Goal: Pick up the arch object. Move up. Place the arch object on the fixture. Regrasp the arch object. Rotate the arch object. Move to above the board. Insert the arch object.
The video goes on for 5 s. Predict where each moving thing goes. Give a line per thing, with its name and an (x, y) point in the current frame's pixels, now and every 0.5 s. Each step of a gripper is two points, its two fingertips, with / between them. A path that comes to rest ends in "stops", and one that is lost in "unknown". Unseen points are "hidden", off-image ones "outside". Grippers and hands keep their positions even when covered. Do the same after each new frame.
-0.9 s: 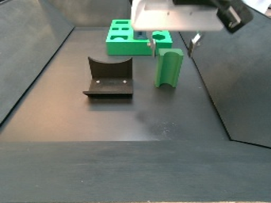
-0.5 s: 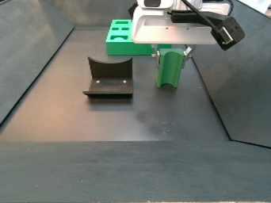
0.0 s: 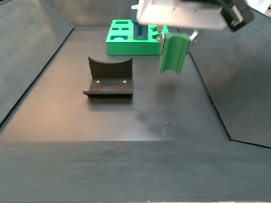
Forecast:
green arch block: (174, 53) (181, 31) (187, 11) (190, 0) hidden hidden hidden hidden hidden (116, 0) (115, 2)
gripper: (166, 52)/(179, 53) (172, 30)/(186, 31) (179, 4)/(194, 6) outside outside outside outside outside outside outside outside

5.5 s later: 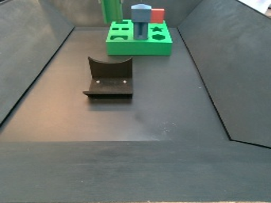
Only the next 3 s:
green arch block: (111, 4) (114, 11) (117, 20) (117, 22) (117, 22) (118, 26) (119, 29)
gripper: (105, 2)/(116, 2) (108, 9)/(119, 9) (112, 17)/(122, 17) (111, 20)/(121, 19) (112, 20)/(122, 19) (111, 21)/(121, 20) (113, 30)/(123, 29)

